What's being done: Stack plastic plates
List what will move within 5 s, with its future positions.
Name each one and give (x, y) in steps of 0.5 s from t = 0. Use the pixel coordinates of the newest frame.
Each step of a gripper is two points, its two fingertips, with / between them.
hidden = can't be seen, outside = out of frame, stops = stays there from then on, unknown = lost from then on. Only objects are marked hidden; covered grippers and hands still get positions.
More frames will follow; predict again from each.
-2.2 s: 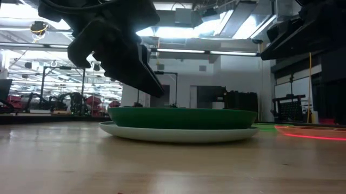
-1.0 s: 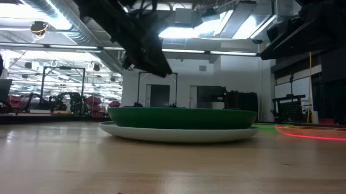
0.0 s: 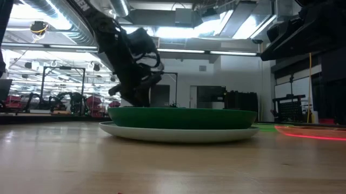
translucent green plate: hidden hidden hidden hidden hidden hidden (165, 88) (173, 82) (180, 100) hidden hidden
robot's left gripper: (143, 109)/(148, 108) (140, 123)/(145, 123) (142, 124)/(147, 124) (145, 123)/(147, 124) (144, 122)/(144, 122) (144, 113)/(144, 113) (148, 84)/(148, 84) (159, 72)/(159, 72) (166, 93)/(166, 93) (166, 98)/(167, 97) (166, 81)/(169, 79)

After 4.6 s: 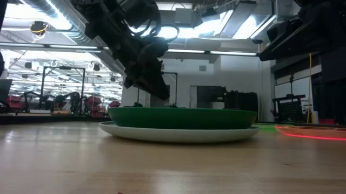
translucent green plate: (264, 127) (264, 127) (264, 127) (264, 127) (264, 127) (264, 127) (264, 127) (264, 127) (256, 127) (248, 120) (233, 109)
robot's left gripper: (166, 98)/(168, 97) (170, 72)/(172, 70) (176, 43)/(177, 39) (184, 55)/(186, 52) (184, 55)/(186, 52) (184, 55)/(186, 52) (184, 55)/(186, 53) (184, 56)/(185, 53) (184, 56)/(185, 53) (180, 41)/(181, 37) (174, 31)/(175, 28)
robot's right gripper: (272, 51)/(262, 54) (271, 52)/(261, 54) (252, 67)/(249, 65) (255, 93)/(255, 91) (252, 103)/(253, 101) (249, 103)/(251, 102) (249, 119)/(251, 117) (252, 127)/(254, 124) (253, 126)/(253, 126) (246, 118)/(246, 118) (243, 105)/(243, 105)

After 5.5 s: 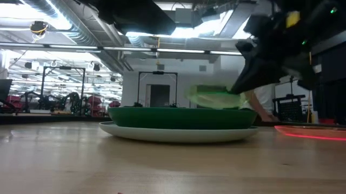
translucent green plate: (217, 98) (205, 75) (193, 91) (187, 104) hidden hidden hidden hidden hidden hidden hidden
robot's left gripper: (174, 31)/(175, 29) (177, 26)/(178, 23) (178, 23)/(180, 19) (178, 23)/(180, 20) (178, 24)/(179, 20) (177, 24)/(179, 20) (178, 27)/(180, 23) stops
robot's right gripper: (235, 88)/(235, 88) (233, 65)/(233, 65) (221, 83)/(221, 83) (212, 102)/(211, 101) (222, 83)/(213, 81) (267, 92)/(257, 92) (279, 104)/(271, 103) (264, 85)/(257, 86) (302, 78)/(292, 79) (328, 84)/(314, 83) (333, 122)/(322, 117)

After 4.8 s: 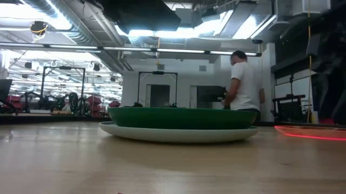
translucent orange plate: (316, 133) (316, 133) (316, 133) (303, 127) (280, 108) (247, 86) (216, 88) (191, 93) (179, 106) (180, 110) hidden
robot's right gripper: (335, 114)/(323, 110) (322, 124)/(313, 119) (325, 135)/(316, 128) (322, 133)/(321, 132) (299, 97)/(299, 97) (279, 80)/(279, 80) (245, 84)/(245, 84) (212, 83)/(212, 83) (203, 101)/(203, 101) (202, 107)/(201, 105) (211, 78)/(203, 74)

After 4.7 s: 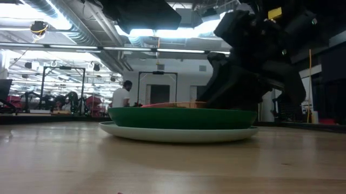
robot's left gripper: (179, 26)/(180, 22) (177, 10)/(177, 5) (173, 13)/(173, 9) (145, 30)/(145, 27) (116, 45)/(115, 42) (103, 51)/(102, 48) (98, 41)/(95, 37) (99, 43)/(98, 39) (90, 51)/(87, 47) stops
robot's right gripper: (204, 106)/(198, 101) (225, 57)/(217, 57) (255, 43)/(247, 45) (275, 32)/(267, 36) (284, 34)/(276, 39) (285, 36)/(285, 37) (297, 40)/(297, 40) (286, 45)/(286, 45) stops

